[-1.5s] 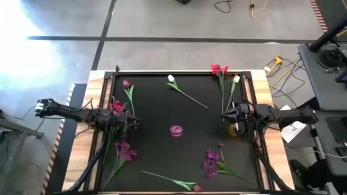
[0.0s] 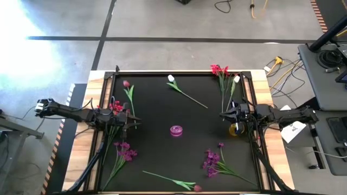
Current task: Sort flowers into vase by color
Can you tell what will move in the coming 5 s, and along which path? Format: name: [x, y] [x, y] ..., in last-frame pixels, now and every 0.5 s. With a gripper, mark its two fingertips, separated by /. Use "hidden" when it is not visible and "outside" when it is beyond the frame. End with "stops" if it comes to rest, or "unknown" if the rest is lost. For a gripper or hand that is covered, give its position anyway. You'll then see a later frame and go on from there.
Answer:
left gripper: [142, 119]/[142, 123] [142, 119]/[142, 123] [142, 119]/[142, 123] [142, 119]/[142, 123] [142, 119]/[142, 123] [142, 118]/[142, 122] [144, 110]/[145, 114] [147, 102]/[148, 107] [142, 96]/[147, 101] [135, 97]/[141, 101] [130, 99]/[138, 100]

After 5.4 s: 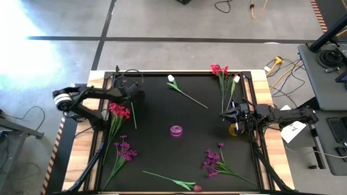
pink tulip: [130, 100] [133, 98] [153, 87] [167, 101] [176, 103] [176, 103] [176, 104] [179, 106] [179, 106] [184, 109] [191, 115]
left gripper: [129, 97]/[136, 97] [132, 93]/[134, 94] [153, 85]/[156, 87] [167, 98]/[168, 100] [177, 101]/[178, 103] [177, 102]/[178, 104] [177, 103]/[178, 105] [180, 106]/[180, 108] [176, 109]/[176, 115] [174, 128]/[174, 136] [176, 157]/[174, 164]

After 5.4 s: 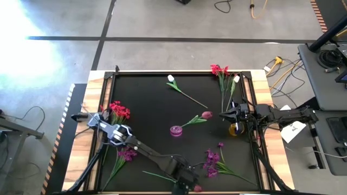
pink tulip: [177, 182] [177, 180] [181, 168] [186, 146] [173, 116] [171, 111] [173, 112] [168, 116] [159, 121] [158, 122] [156, 123]
left gripper: [177, 180]/[175, 187] [179, 179]/[177, 183] [184, 167]/[182, 170] [184, 146]/[184, 149] [173, 118]/[173, 120] [171, 113]/[172, 115] [173, 114]/[174, 117] [166, 114]/[167, 120] [155, 114]/[155, 124] [148, 122]/[144, 131] [139, 132]/[131, 139]

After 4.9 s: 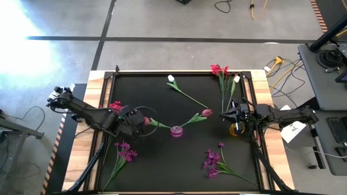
pink tulip: [196, 118] [196, 118] [196, 118] [196, 118] [196, 118] [196, 118] [195, 116] [193, 112] [191, 108] [183, 105] [193, 111]
pink tulip: [157, 123] [156, 123] [155, 123] [155, 123] [155, 123] [155, 123] [155, 123] [156, 122] [156, 120] [160, 117] [165, 119]
purple flower sprig: [121, 160] [121, 160] [121, 160] [121, 160] [132, 158] [158, 146] [175, 130] [178, 123] [182, 116] [181, 114] [179, 113]
left gripper: [142, 129]/[134, 136] [129, 142]/[119, 147] [125, 164]/[114, 166] [122, 165]/[117, 166] [128, 162]/[126, 164] [150, 149]/[149, 151] [168, 133]/[168, 135] [172, 128]/[173, 131] [177, 124]/[178, 126] stops

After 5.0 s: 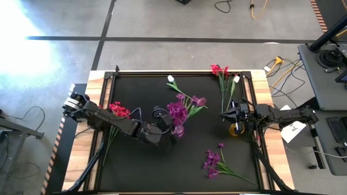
pink tulip: [165, 119] [167, 119] [167, 121] [162, 129] [160, 130] stops
purple flower sprig: [179, 113] [179, 113] [180, 114] [187, 113] stops
purple flower sprig: [222, 167] [222, 167] [222, 167] [222, 167] [222, 167] [222, 167] [222, 167] [222, 167] [222, 167] [220, 166] [200, 150]
left gripper: [176, 122]/[177, 125] [175, 119]/[178, 126] [174, 116]/[178, 126] [170, 111]/[175, 123] [165, 110]/[169, 122] [163, 117]/[165, 130] [157, 118]/[159, 131] [150, 114]/[155, 125] [144, 124]/[147, 135] [131, 132]/[133, 144] [140, 136]/[142, 147]
right gripper: [220, 115]/[220, 114] [220, 115]/[220, 114] [220, 115]/[220, 114] [220, 115]/[220, 114] [220, 114]/[220, 113] [223, 114]/[222, 112] [218, 135]/[216, 132] [220, 164]/[217, 158] [220, 174]/[220, 166] [220, 170]/[219, 167] [202, 155]/[202, 152]

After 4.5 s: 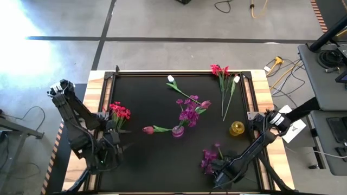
pink tulip: [197, 113] [196, 112] [196, 112] [195, 111] [192, 108] [189, 106] [188, 104] stops
pink tulip: [158, 129] [158, 129] [158, 129] [158, 130] [158, 131] [160, 133] [164, 135] stops
purple flower sprig: [188, 113] [188, 113] [188, 112] [187, 111] [184, 110] [182, 108] stops
purple flower sprig: [220, 166] [200, 150] [184, 133] [179, 120] [179, 117] [181, 115] [184, 113] [185, 113] [187, 112] [187, 113] [183, 115]
left gripper: [131, 132]/[133, 144] [140, 136]/[142, 147] [148, 141]/[151, 150] [154, 143]/[157, 152] [155, 140]/[160, 148] [151, 134]/[158, 142] [147, 130]/[152, 138] stops
right gripper: [220, 170]/[219, 167] [202, 155]/[202, 152] [189, 139]/[189, 136] [183, 128]/[184, 125] [182, 126]/[182, 123] [181, 125]/[182, 121] [183, 126]/[186, 119] [186, 128]/[191, 117] [201, 117]/[203, 107] [207, 103]/[209, 96] [214, 94]/[217, 87]

